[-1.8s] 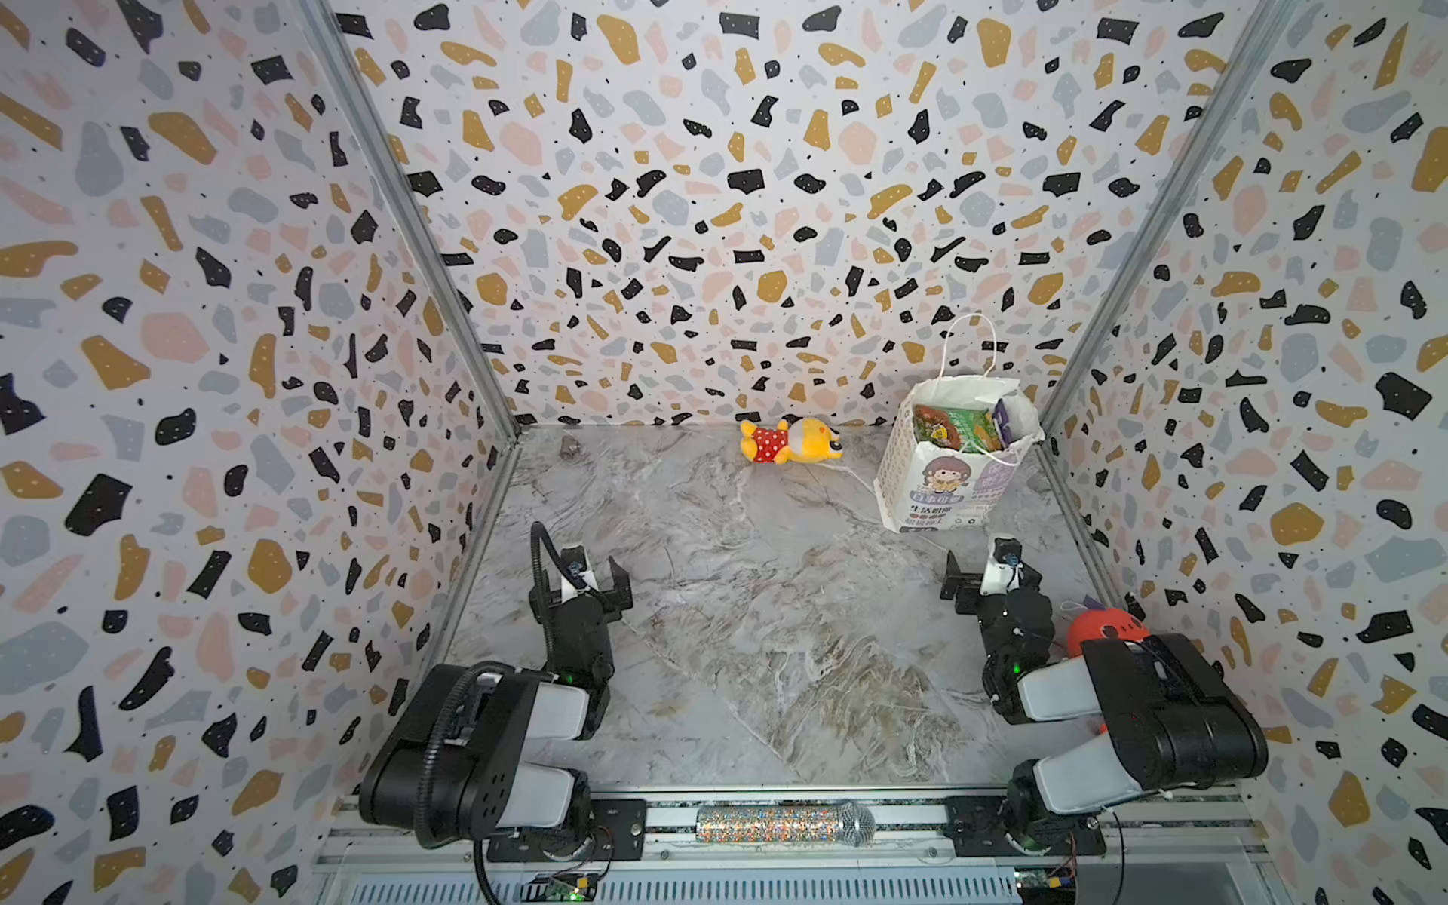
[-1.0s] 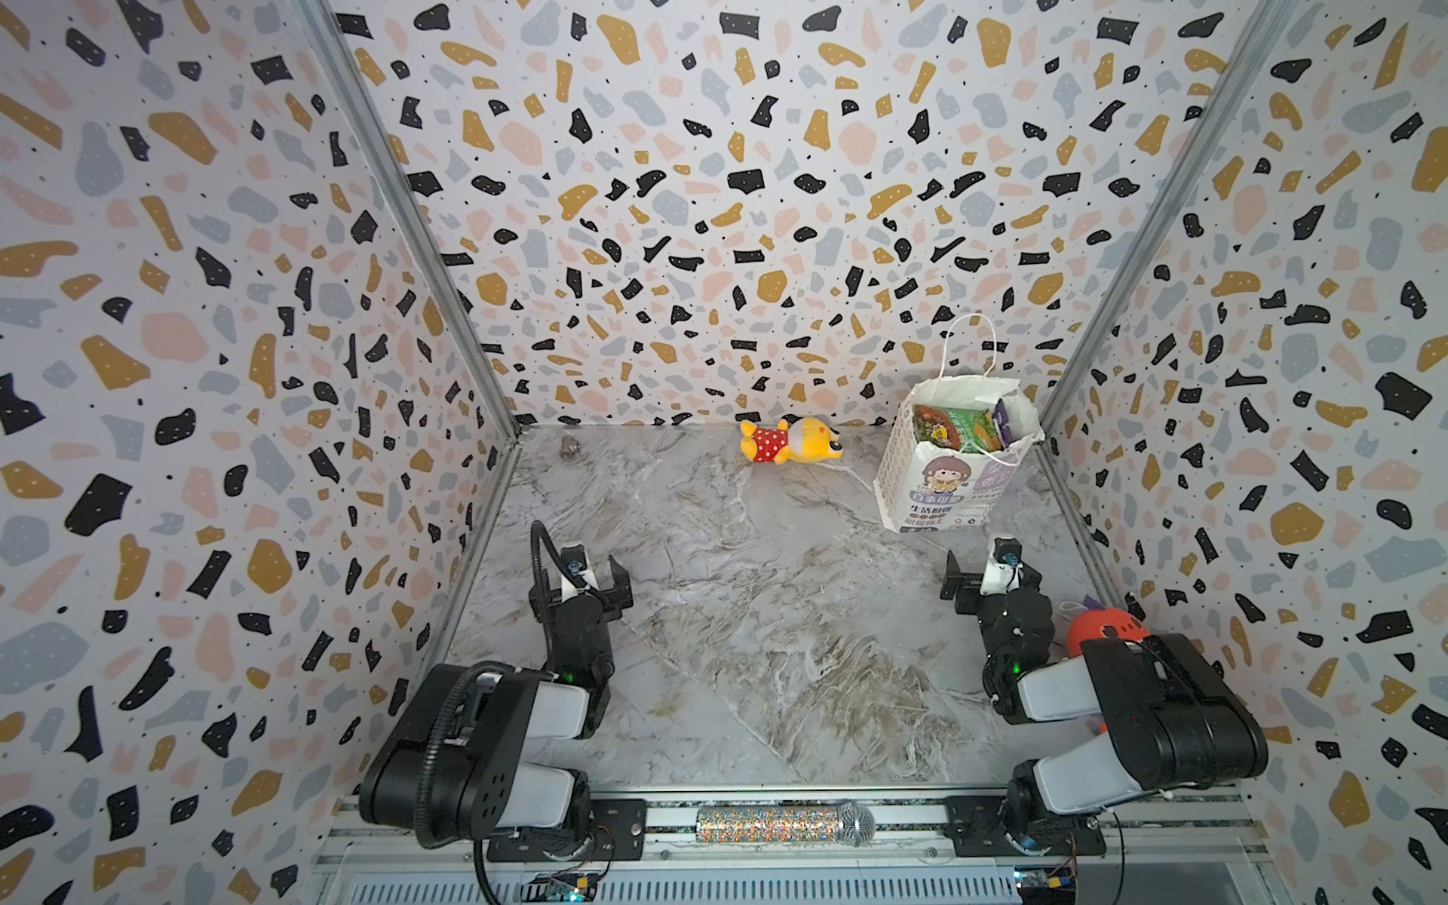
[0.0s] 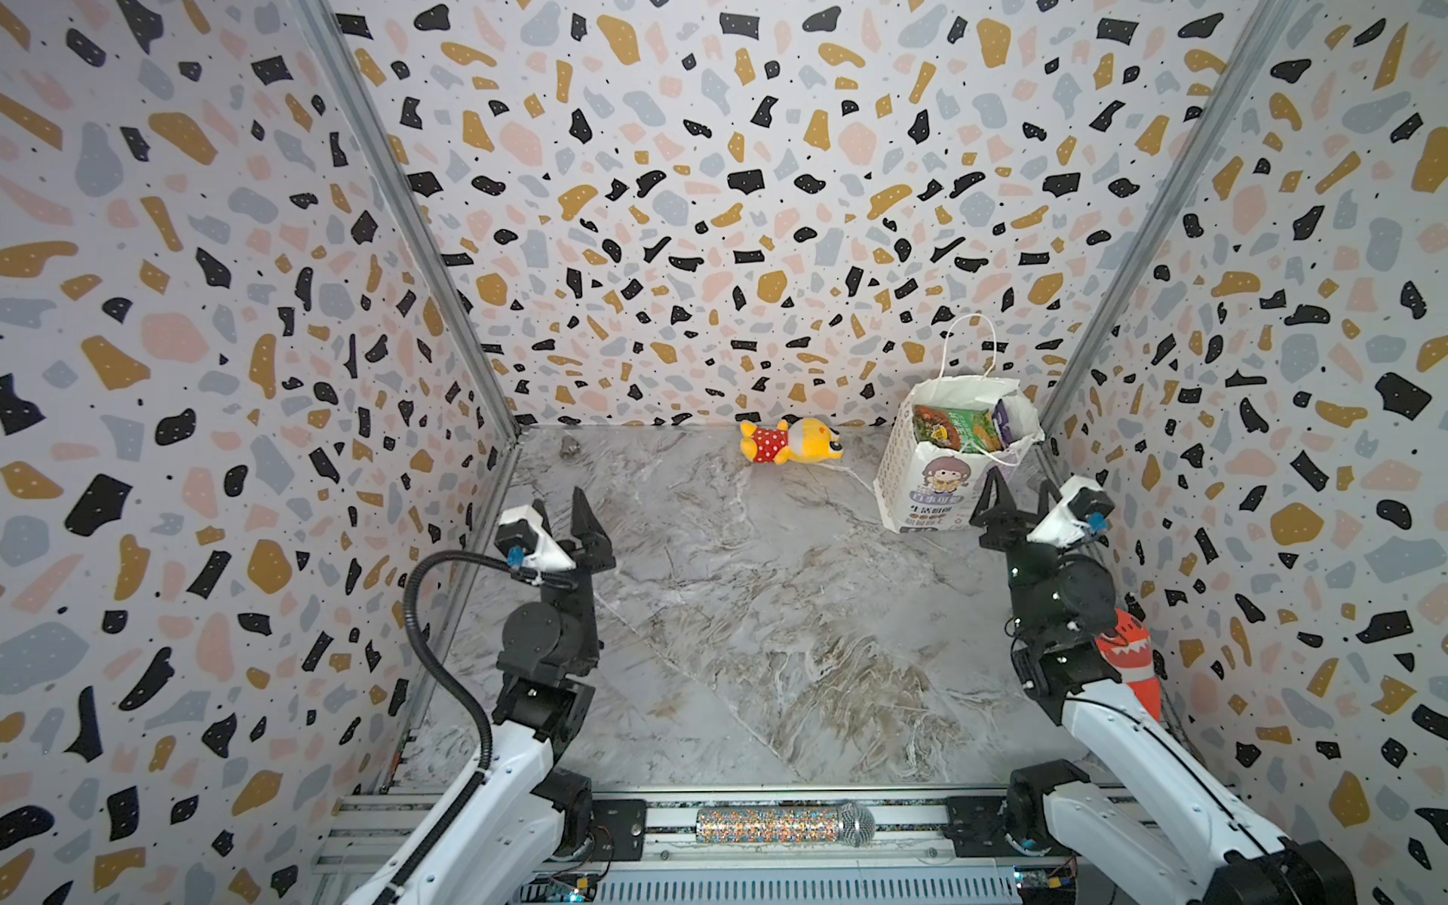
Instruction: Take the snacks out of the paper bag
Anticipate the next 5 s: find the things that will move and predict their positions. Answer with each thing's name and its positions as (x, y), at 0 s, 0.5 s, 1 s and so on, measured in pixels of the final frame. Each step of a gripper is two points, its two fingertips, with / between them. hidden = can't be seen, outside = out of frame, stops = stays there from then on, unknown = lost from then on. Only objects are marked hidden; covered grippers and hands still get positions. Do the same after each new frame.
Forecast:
white paper bag: (955, 455) (955, 455) (955, 455) (955, 455) (953, 455) (930, 463) (893, 478) (841, 500) (807, 514) (790, 520) (790, 520)
green snack packet: (955, 437) (955, 437) (955, 437) (955, 437) (951, 439) (924, 450) (886, 467) (829, 489) (793, 501) (776, 507) (776, 507)
purple Fox's candy packet: (1002, 430) (1002, 430) (1002, 430) (1002, 430) (997, 432) (970, 446) (933, 465) (882, 488) (849, 500) (833, 505) (833, 505)
left gripper: (536, 498)/(577, 486) (618, 483)/(652, 476) (699, 469)/(728, 465) (781, 455)/(803, 455) (752, 460)/(781, 460) (718, 489)/(749, 487) (670, 526)/(705, 524) (655, 529)/(691, 524) (644, 518)/(681, 514) (651, 481)/(683, 475) (713, 434)/(732, 429)
right gripper: (993, 468)/(1045, 480) (1007, 449)/(1047, 454) (1020, 431)/(1048, 428) (1034, 412)/(1050, 403) (1021, 436)/(1029, 414) (997, 444)/(1002, 422) (956, 451)/(957, 434) (899, 478)/(902, 464) (868, 485)/(872, 473) (867, 472)/(870, 454) (873, 449)/(895, 436)

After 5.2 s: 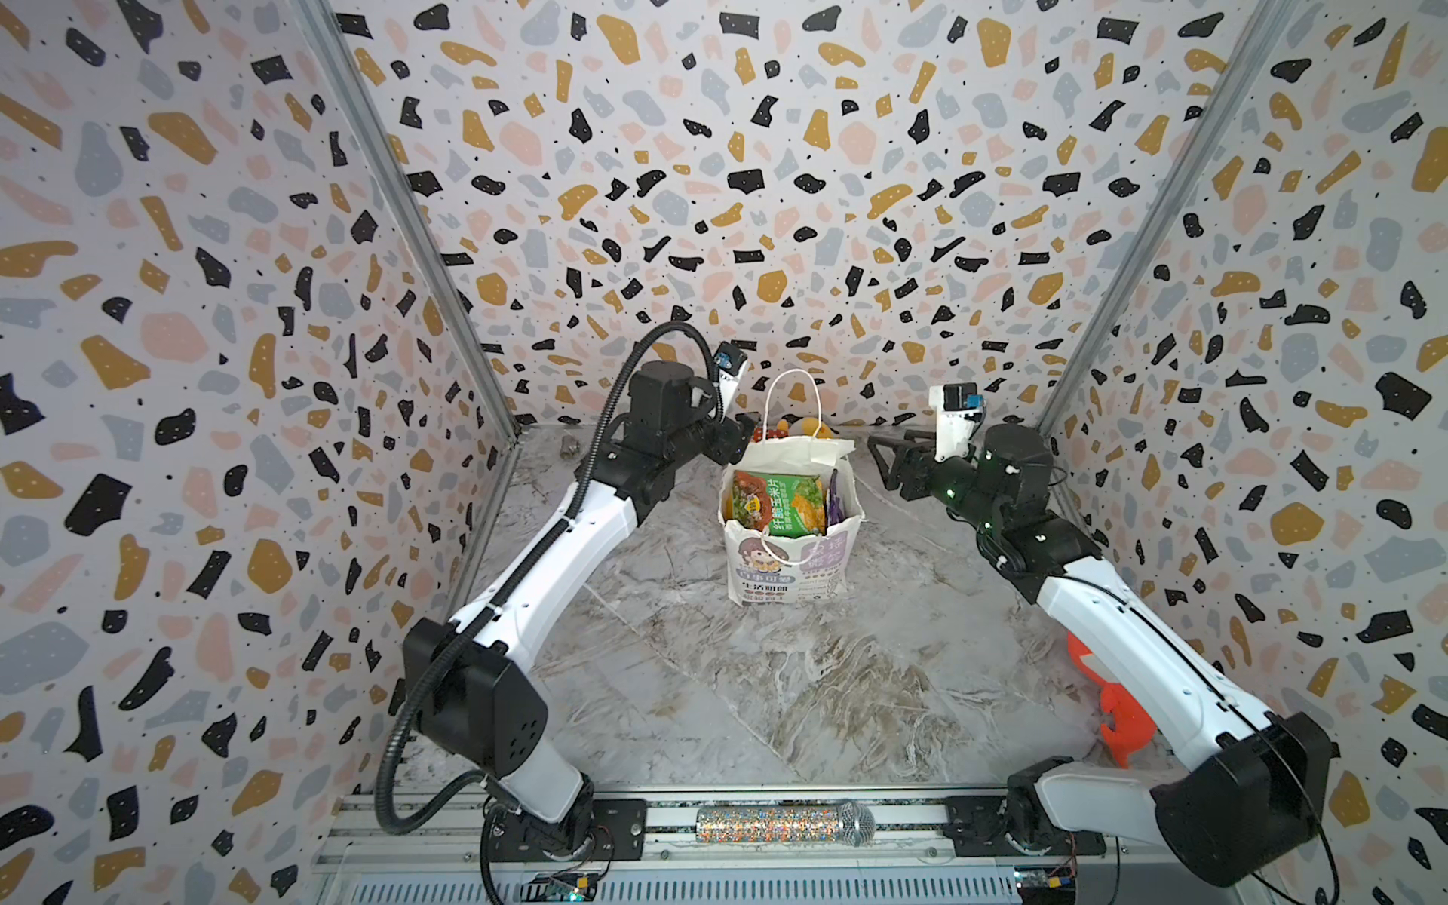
left gripper: (744, 423)/(758, 419) (749, 459)/(758, 450) (749, 457)/(758, 448) (752, 455)/(762, 446) stops
right gripper: (869, 443)/(903, 439) (894, 511)/(932, 500) (871, 523)/(911, 508) (865, 529)/(905, 511) (865, 543)/(900, 524) (853, 593)/(874, 581) (821, 618)/(839, 609) (808, 597)/(825, 588) (813, 583)/(831, 568) (831, 580)/(859, 564) (842, 591)/(873, 571)

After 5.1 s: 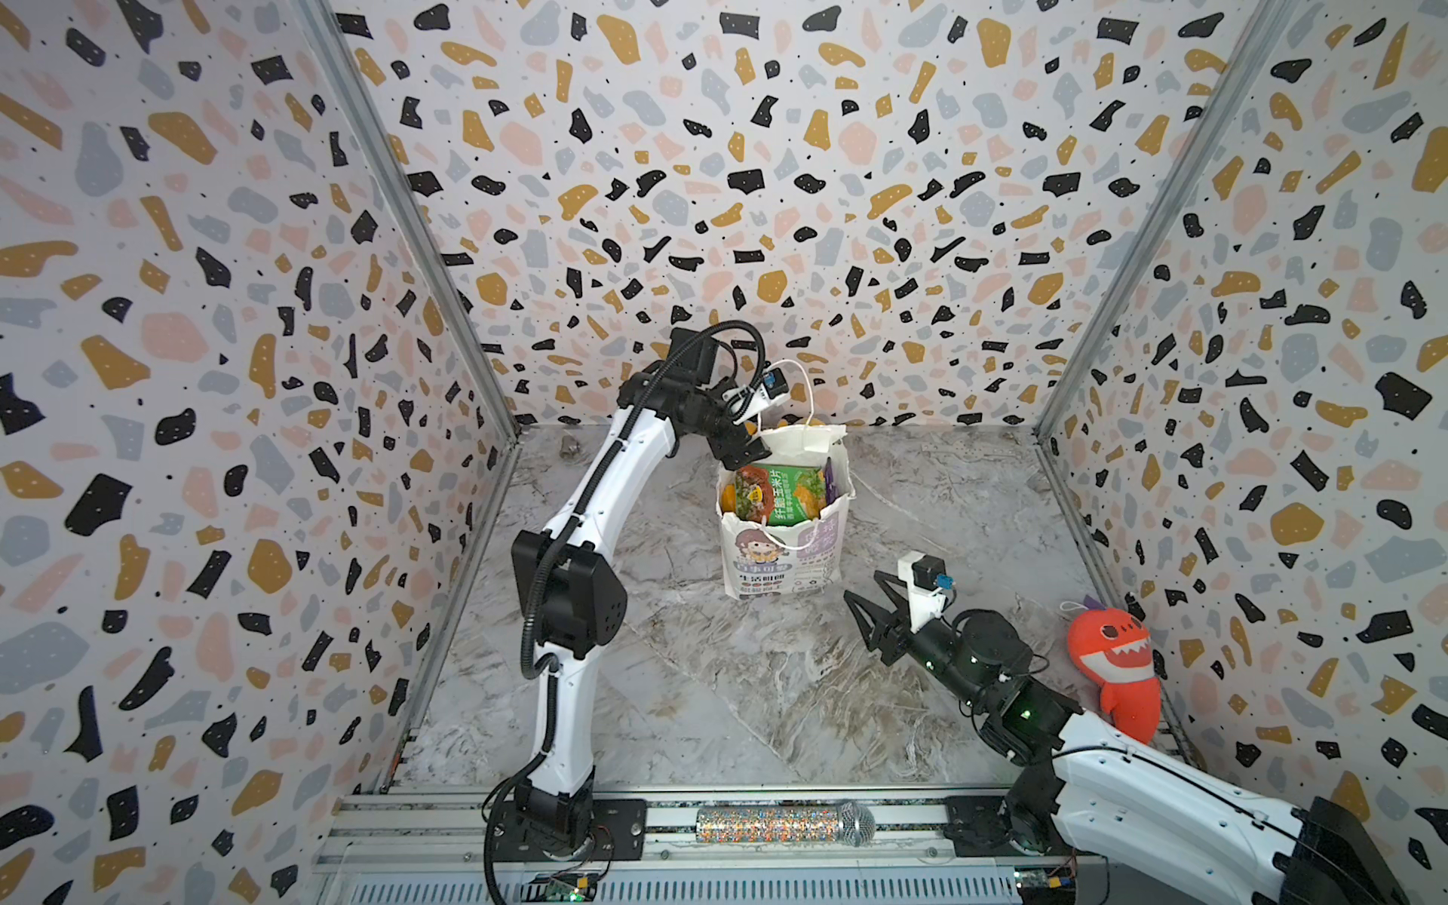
green snack packet: (776, 498) (776, 498) (778, 498) (781, 502) (785, 500) (801, 545) (799, 540) stops
purple Fox's candy packet: (830, 489) (830, 489) (830, 489) (833, 486) (833, 482) (839, 520) stops
left gripper: (763, 457)/(769, 450) (771, 459)/(778, 452) (771, 455)/(778, 448) (776, 459)/(783, 452) (776, 464)/(783, 457) (785, 491)/(792, 482) (780, 484)/(787, 475) stops
right gripper: (844, 593)/(876, 572) (842, 593)/(873, 572) (803, 624)/(828, 609) (778, 593)/(801, 581) (776, 570)/(801, 561) (803, 656)/(835, 633) (848, 613)/(882, 589) (807, 552)/(830, 534) (765, 543)/(784, 528) (766, 545)/(783, 532) (783, 533)/(793, 525)

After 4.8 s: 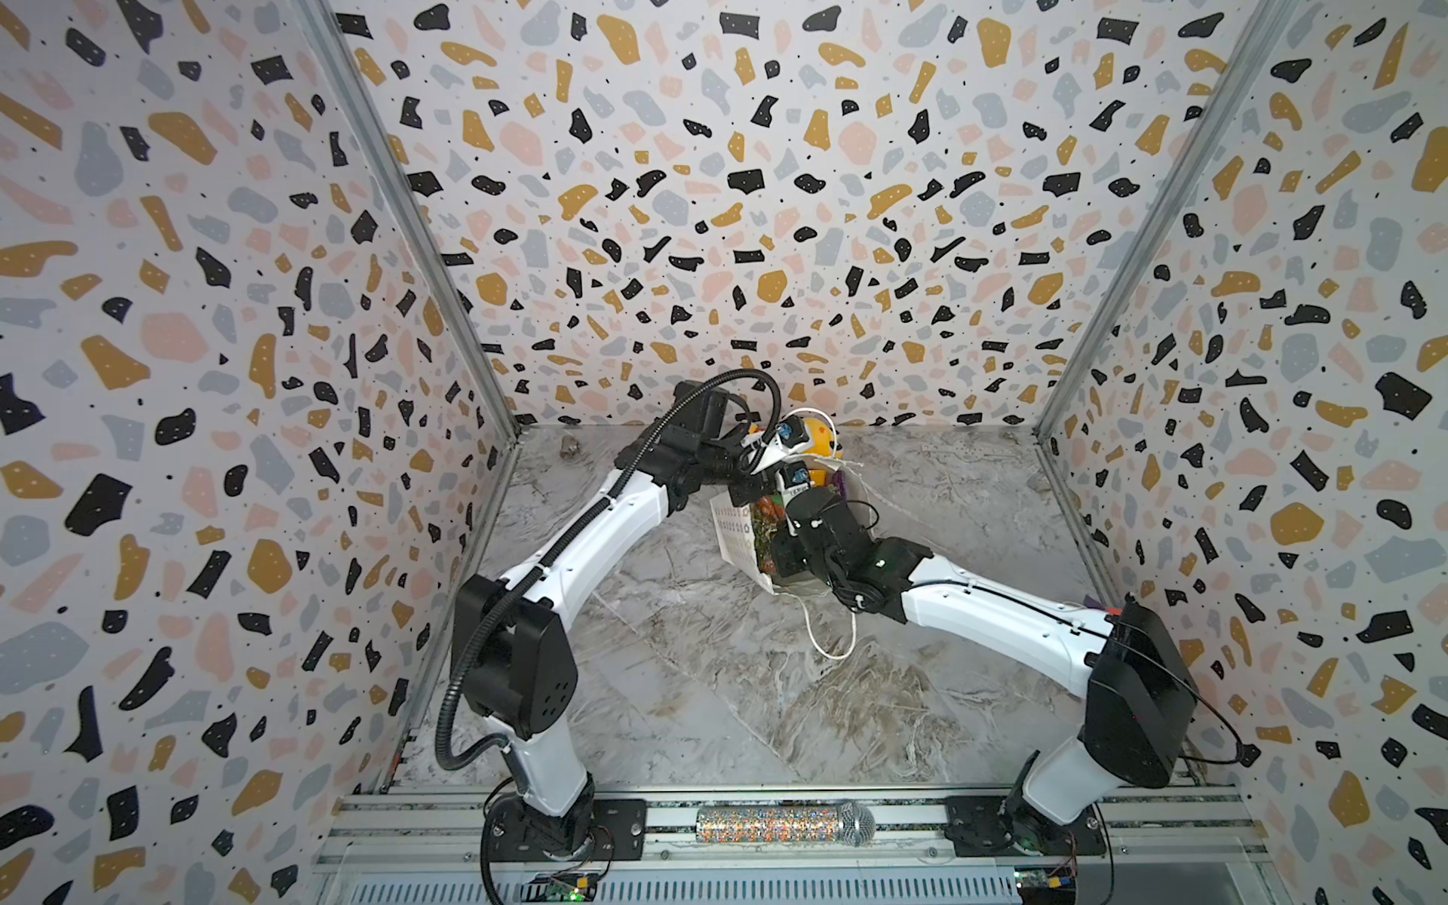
green snack packet: (799, 536) (812, 523) (843, 504) (895, 478) (937, 503) (972, 527) (964, 546) (968, 550) (964, 533) (961, 524) (959, 520)
right gripper: (771, 541)/(783, 532) (801, 523)/(808, 516) (837, 501)/(844, 495) (899, 476)/(906, 471) (939, 502)/(946, 496) (973, 525)/(981, 517) (975, 523)/(988, 507) (931, 546)/(940, 524) (932, 558)/(939, 538) (931, 544)/(939, 523) (909, 533)/(920, 513)

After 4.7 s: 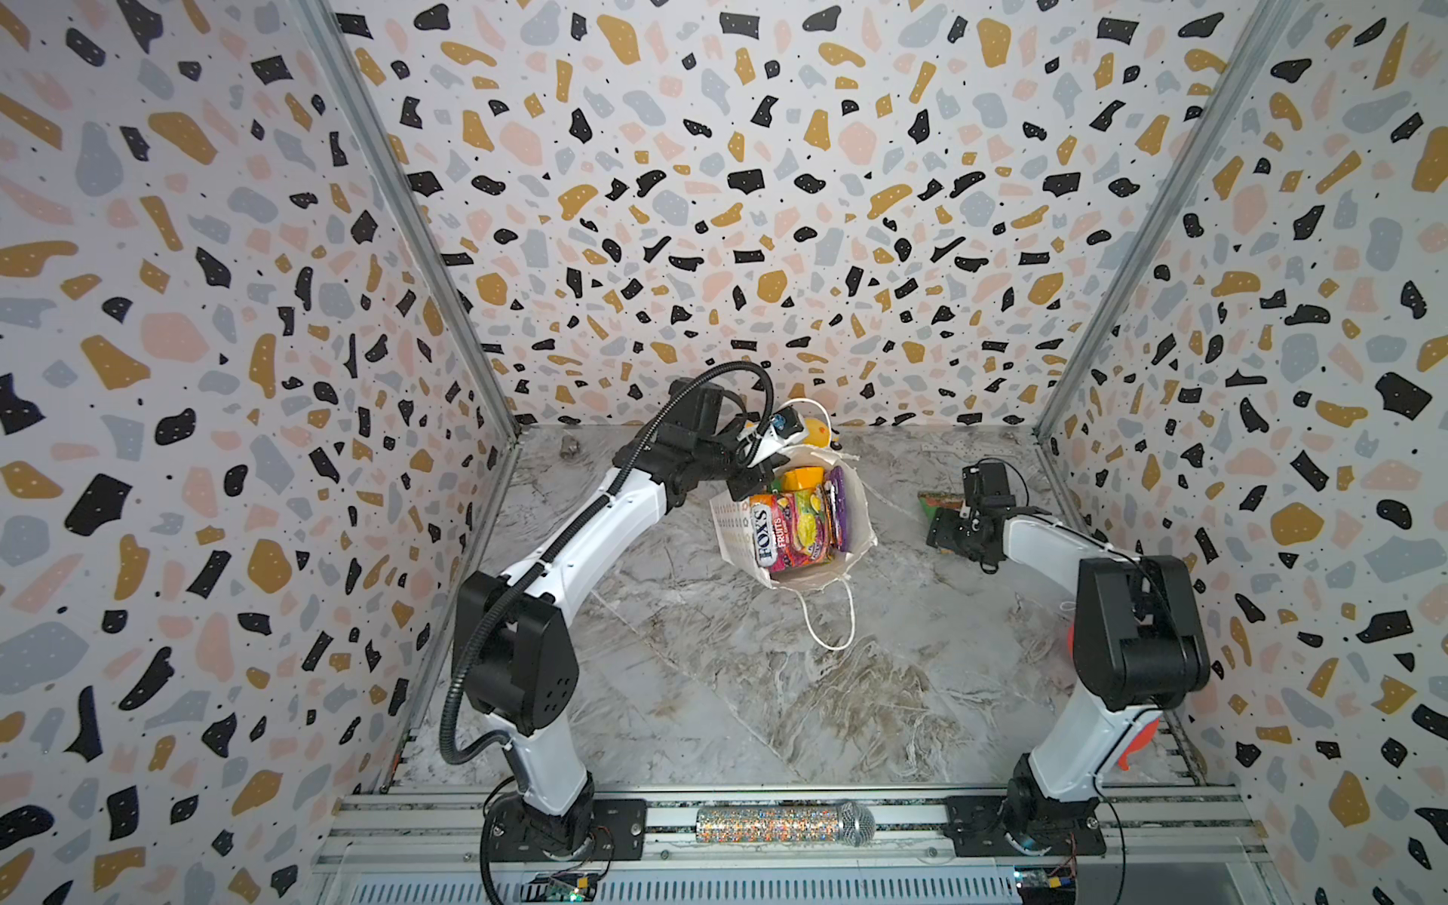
purple Fox's candy packet: (837, 507) (837, 507) (837, 507) (837, 507) (835, 506) (834, 505) (833, 506) (835, 507) (845, 503) (893, 489) (942, 486)
right gripper: (930, 536)/(939, 516) (891, 530)/(903, 511) (853, 524)/(866, 507) (814, 518)/(830, 502) (816, 516)/(829, 502) (818, 513)/(829, 502) (820, 511)/(828, 502) (824, 505)/(831, 497) (838, 489)/(845, 482) (901, 476)/(906, 468) (966, 480)/(971, 471)

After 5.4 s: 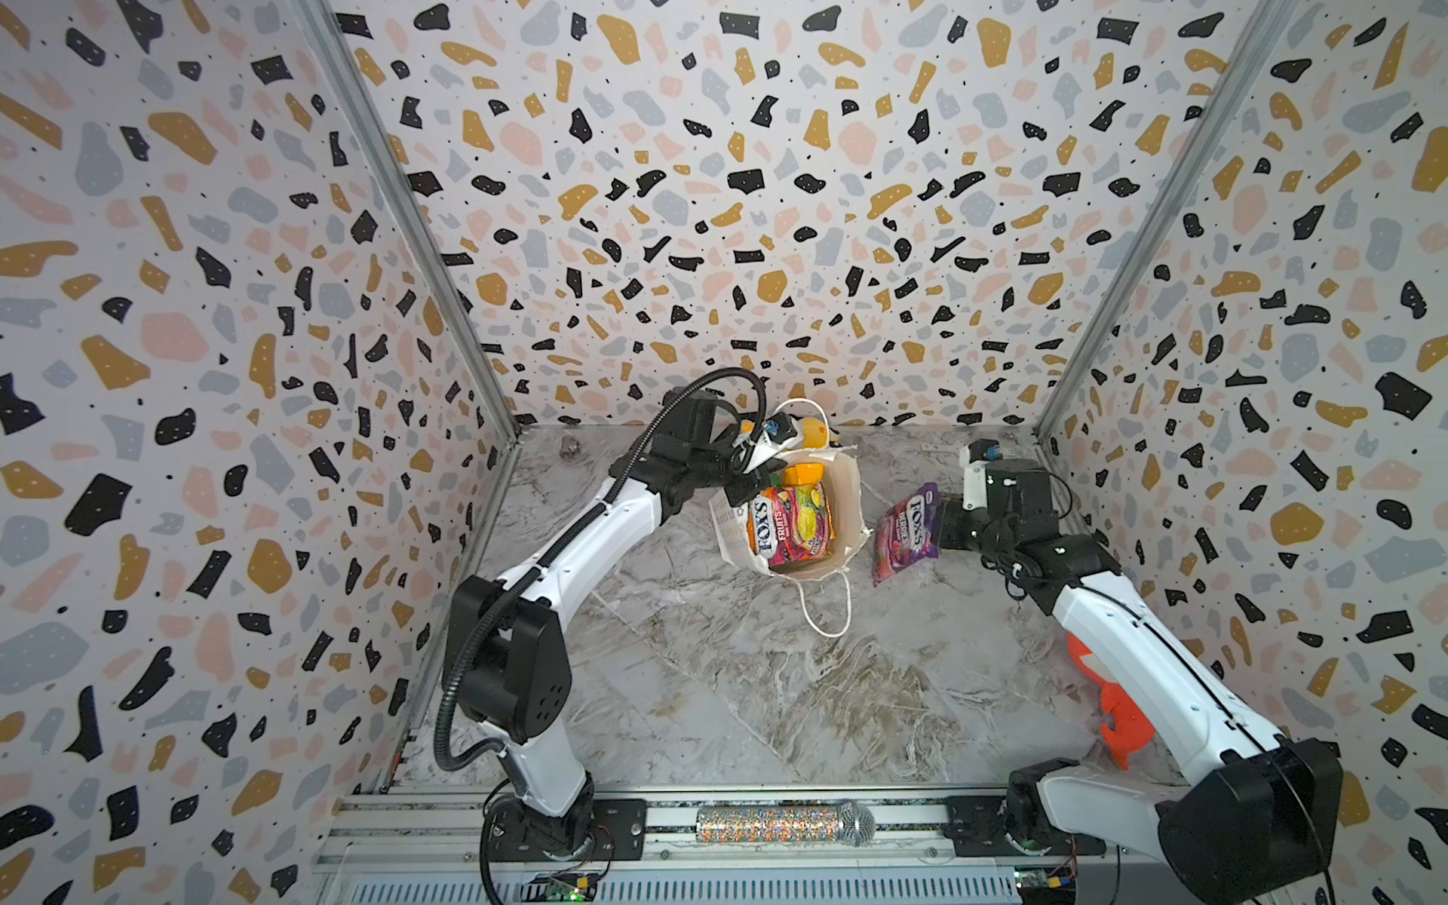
purple Fox's candy packet: (907, 532) (930, 552) (912, 568) (903, 577) (903, 579) (898, 572) (897, 547) (903, 536) stops
right gripper: (939, 525)/(944, 518) (934, 554)/(939, 545) (916, 534)/(923, 518) (894, 532)/(907, 516) (880, 591)/(887, 566) (876, 586)/(885, 563) (887, 553)/(897, 535) (898, 536)/(907, 518) (882, 526)/(893, 510) (863, 519)/(877, 507) (862, 518)/(876, 507)

